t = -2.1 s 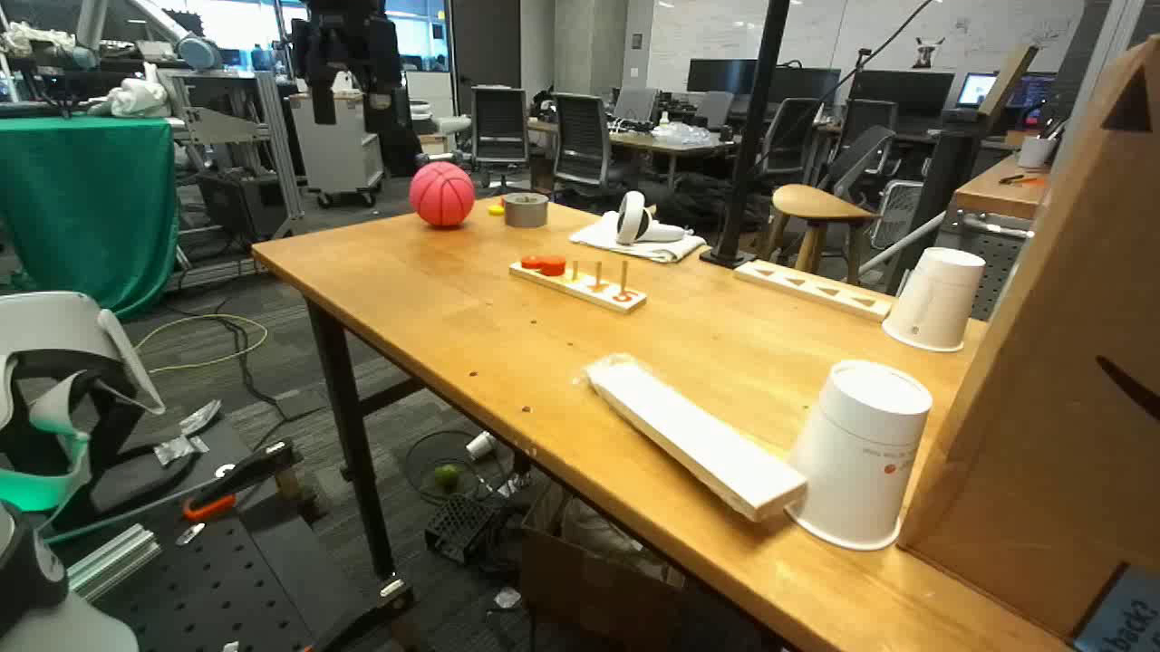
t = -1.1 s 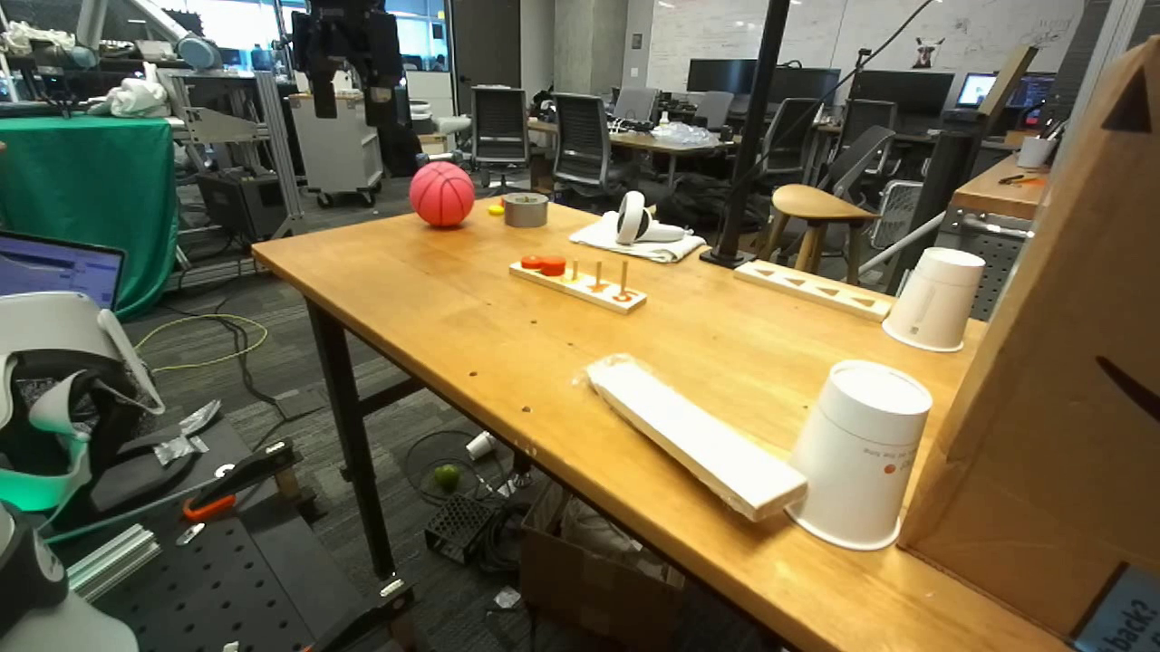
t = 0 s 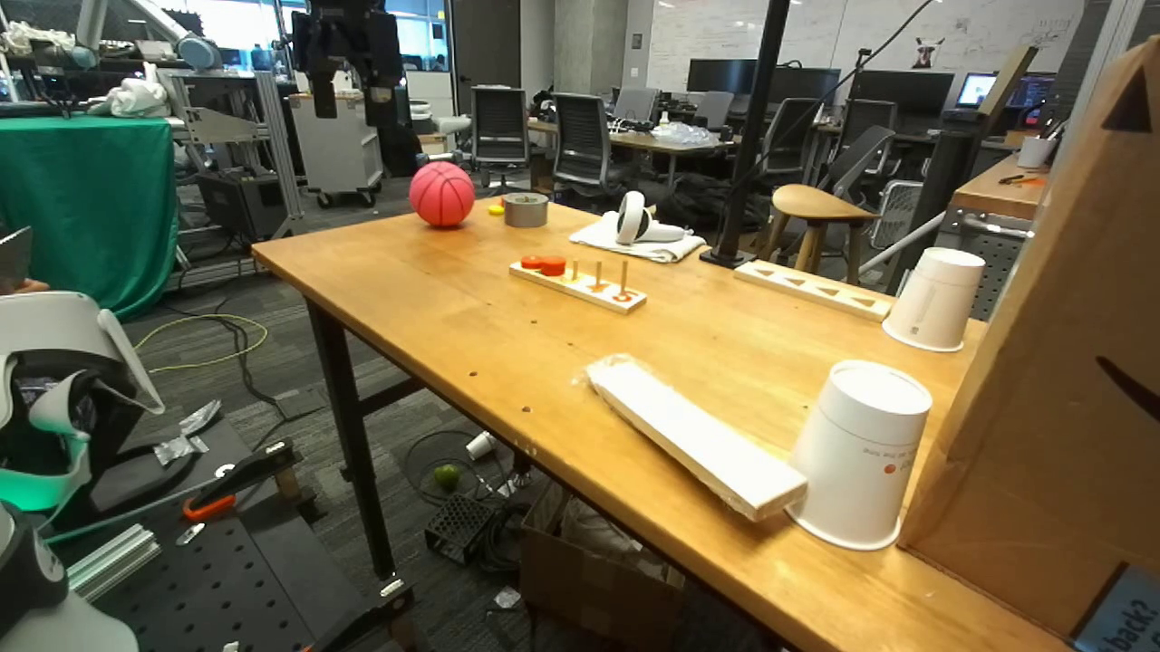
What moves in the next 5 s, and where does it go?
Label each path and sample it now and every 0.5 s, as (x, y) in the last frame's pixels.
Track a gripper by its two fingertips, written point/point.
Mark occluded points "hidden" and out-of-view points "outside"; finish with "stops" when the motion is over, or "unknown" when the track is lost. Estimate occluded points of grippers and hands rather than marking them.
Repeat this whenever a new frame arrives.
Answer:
gripper: (378, 125)/(330, 118) (378, 125)/(330, 118) (378, 126)/(330, 118) (408, 140)/(357, 131) (494, 156)/(433, 153) (519, 157)/(457, 160) (520, 165)/(463, 171) (519, 169)/(462, 175) (533, 193)/(484, 202) (565, 207)/(525, 224) (579, 231)/(541, 248)

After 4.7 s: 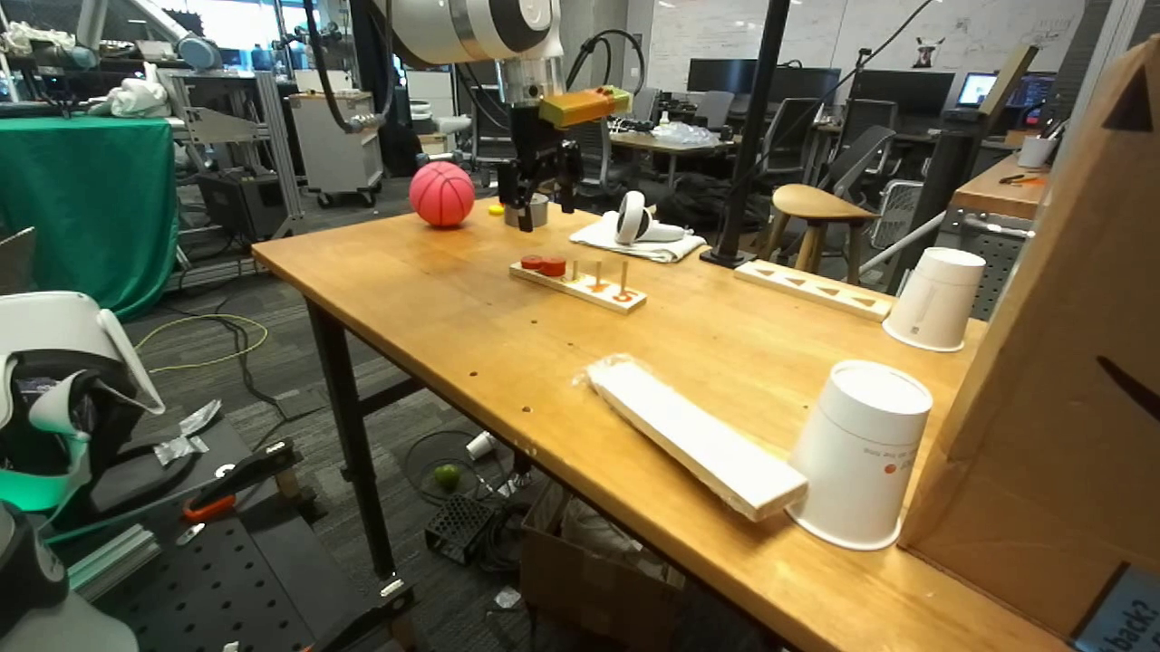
orange ring: (553, 261) (553, 261) (553, 261) (553, 261) (553, 261) (553, 261) (553, 261) (553, 261) (554, 261) (559, 259) (574, 243)
gripper: (567, 213)/(529, 231) (583, 235)/(545, 253) (584, 238)/(544, 255) (581, 243)/(539, 259) (576, 247)/(530, 259) (592, 248)/(545, 260) (584, 246)/(538, 258) (578, 250)/(532, 261) (573, 256)/(537, 265) (567, 261)/(546, 266) (590, 235)/(568, 241)

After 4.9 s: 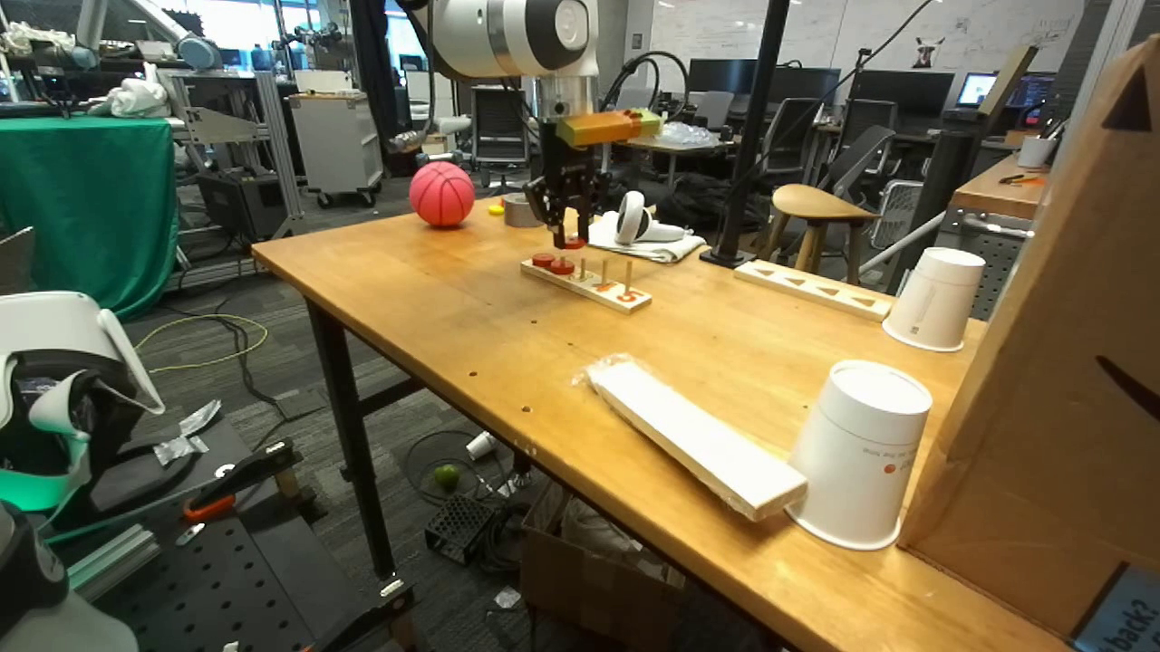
orange ring: (571, 243) (596, 246) (620, 250) (643, 254) stops
gripper: (583, 242)/(562, 248) (643, 220)/(619, 227) (660, 235)/(633, 242) (658, 254)/(630, 259) (658, 260)/(630, 263) (648, 258)/(620, 260) (641, 256)/(614, 259) (643, 258)/(616, 260) stops

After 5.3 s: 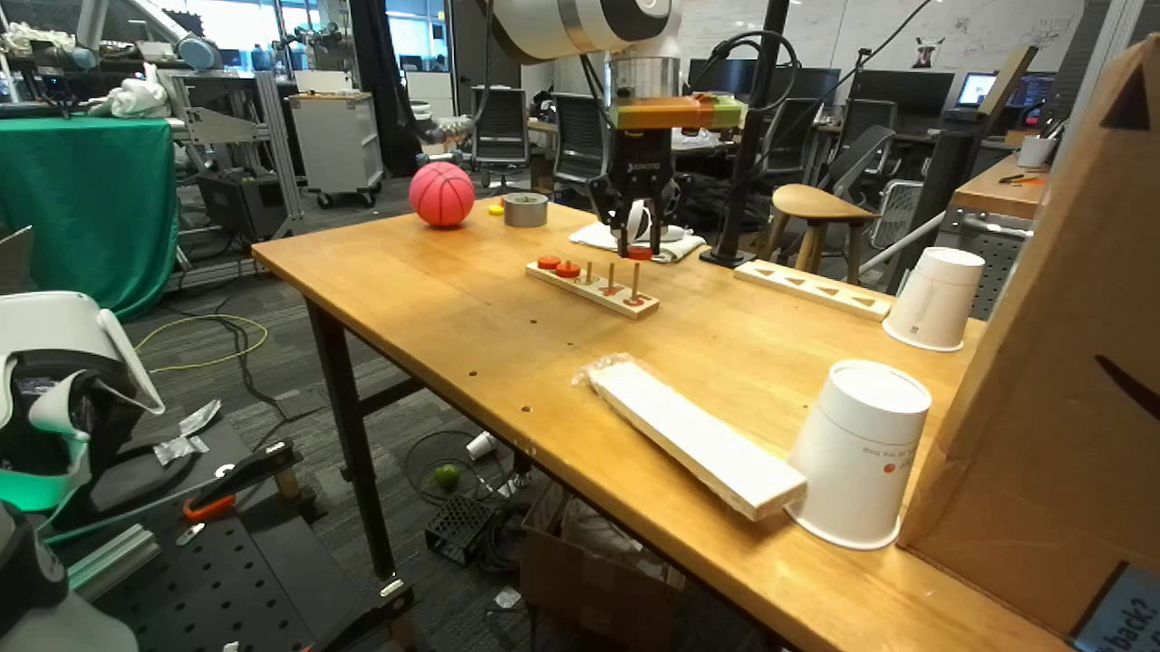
orange ring: (640, 254) (640, 256) (640, 259) (638, 260) (637, 260) (633, 259) (637, 260) (639, 262) (636, 265) (632, 273) (628, 285)
gripper: (654, 256)/(626, 258) (655, 257)/(627, 260) (654, 261)/(626, 264) (655, 263)/(627, 265) (655, 264)/(627, 266) (645, 262)/(617, 263) (650, 263)/(622, 265) (654, 264)/(625, 266) (653, 264)/(625, 266) (644, 277)/(617, 279) (651, 265)/(608, 270)

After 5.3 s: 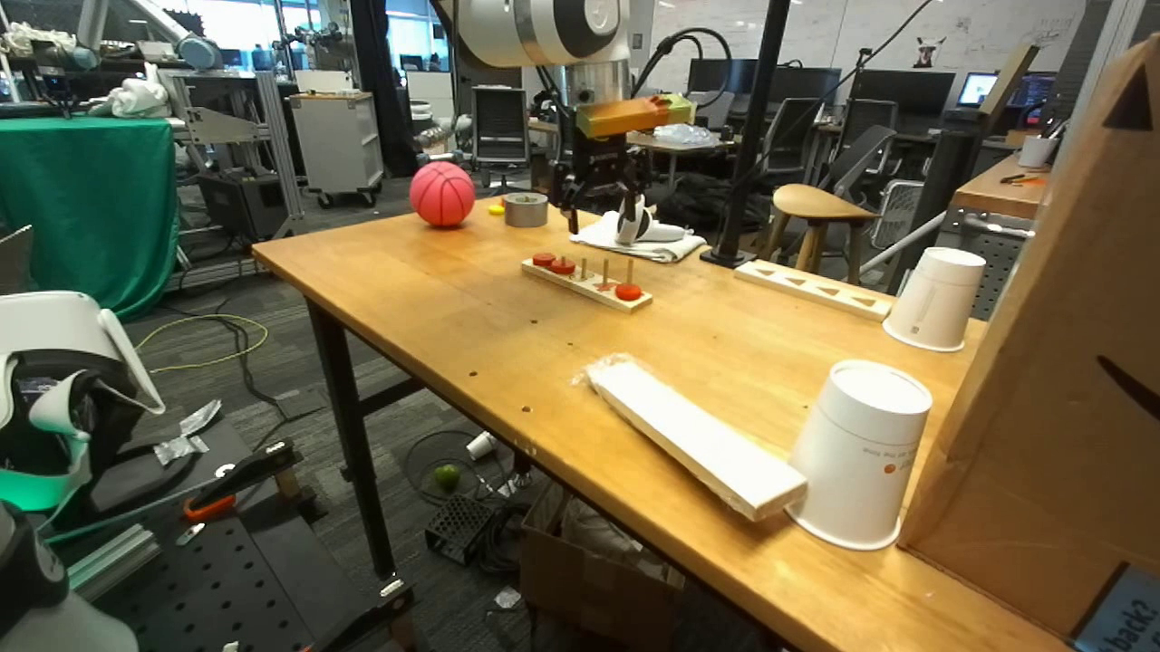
gripper: (630, 222)/(578, 235) (587, 216)/(540, 230) (582, 233)/(535, 245) (581, 249)/(533, 258) (581, 254)/(533, 263) (582, 256)/(534, 265) (582, 256)/(534, 265) (582, 259)/(534, 268) (575, 266)/(541, 273) (570, 268)/(549, 272) (573, 262)/(553, 266)

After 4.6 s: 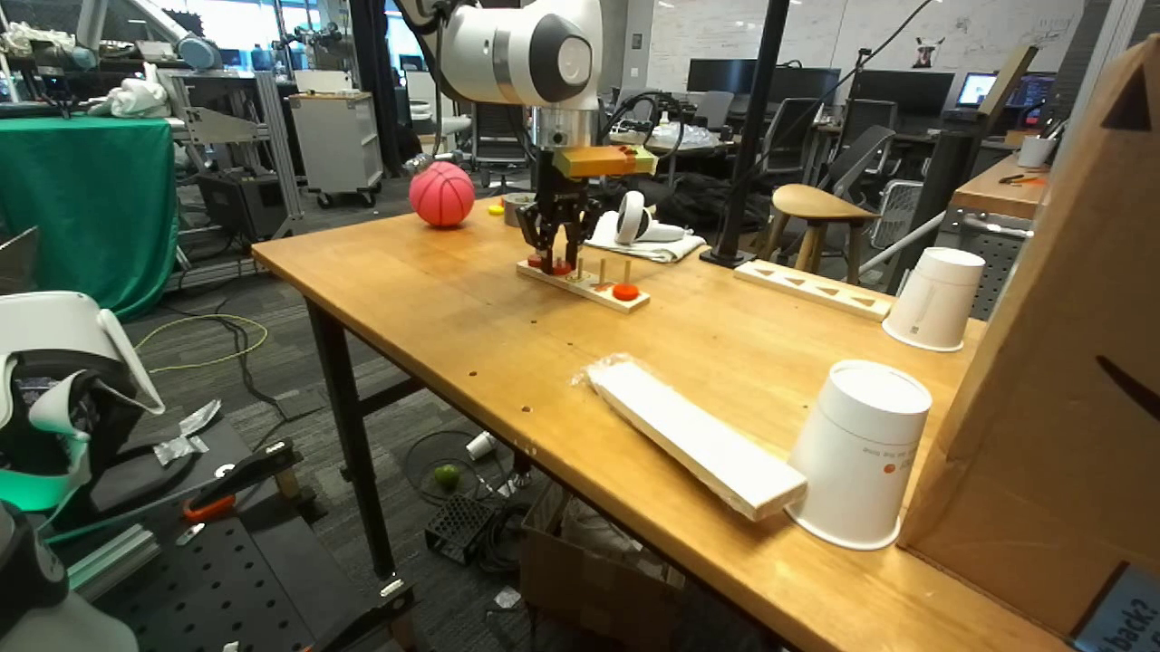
orange ring: (560, 268) (569, 253) (587, 244) (612, 239) (623, 235) (632, 240) (637, 249) (636, 255) (635, 256) (630, 260) (626, 274)
gripper: (570, 268)/(548, 272) (576, 257)/(555, 261) (598, 242)/(578, 248) (626, 240)/(603, 246) (635, 233)/(610, 238) (646, 240)/(620, 245) (652, 251)/(625, 255) (650, 258)/(623, 261) (648, 258)/(621, 261) stops

